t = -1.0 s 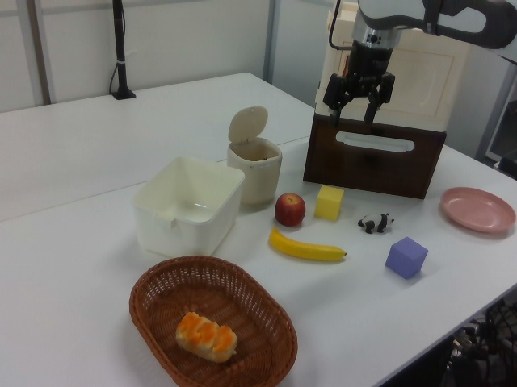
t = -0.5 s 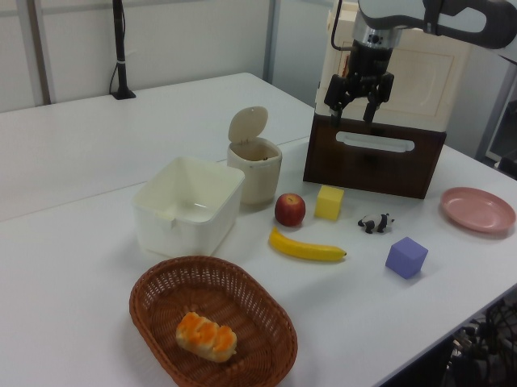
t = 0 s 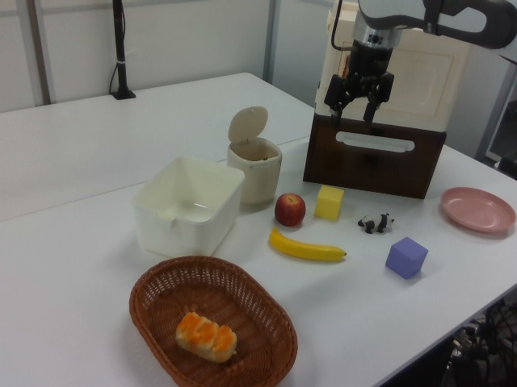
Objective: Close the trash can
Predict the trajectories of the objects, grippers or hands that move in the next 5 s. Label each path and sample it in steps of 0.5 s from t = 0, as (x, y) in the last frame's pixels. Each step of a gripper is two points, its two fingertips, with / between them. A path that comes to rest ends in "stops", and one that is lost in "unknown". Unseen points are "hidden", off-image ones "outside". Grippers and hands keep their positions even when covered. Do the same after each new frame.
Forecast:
gripper: (366, 121)/(335, 125) (364, 122)/(336, 126) (348, 129)/(348, 129) (333, 120)/(332, 120) (309, 112)/(309, 112) (291, 100)/(291, 100) (275, 87)/(274, 87) (263, 85)/(263, 85) (257, 96)/(257, 96) (257, 102)/(256, 102) (255, 108)/(255, 108)

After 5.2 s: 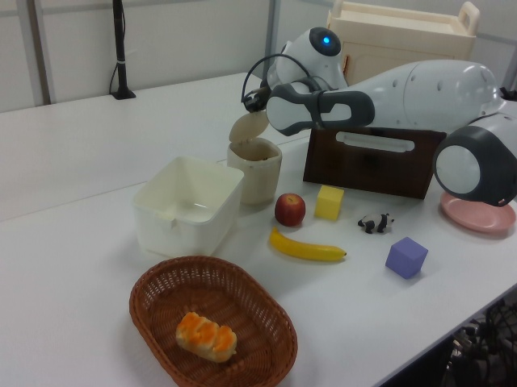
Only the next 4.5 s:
small cream trash can with hinged lid: (254, 161) (256, 165) (256, 167) (256, 170) stops
gripper: (252, 112)/(252, 112) (247, 125)/(247, 125) (252, 121)/(252, 121) (258, 138)/(258, 138) (260, 147)/(260, 147) (262, 149)/(262, 149) (267, 136)/(267, 137) (305, 124)/(303, 125) (362, 110)/(339, 114) (367, 107)/(335, 112)

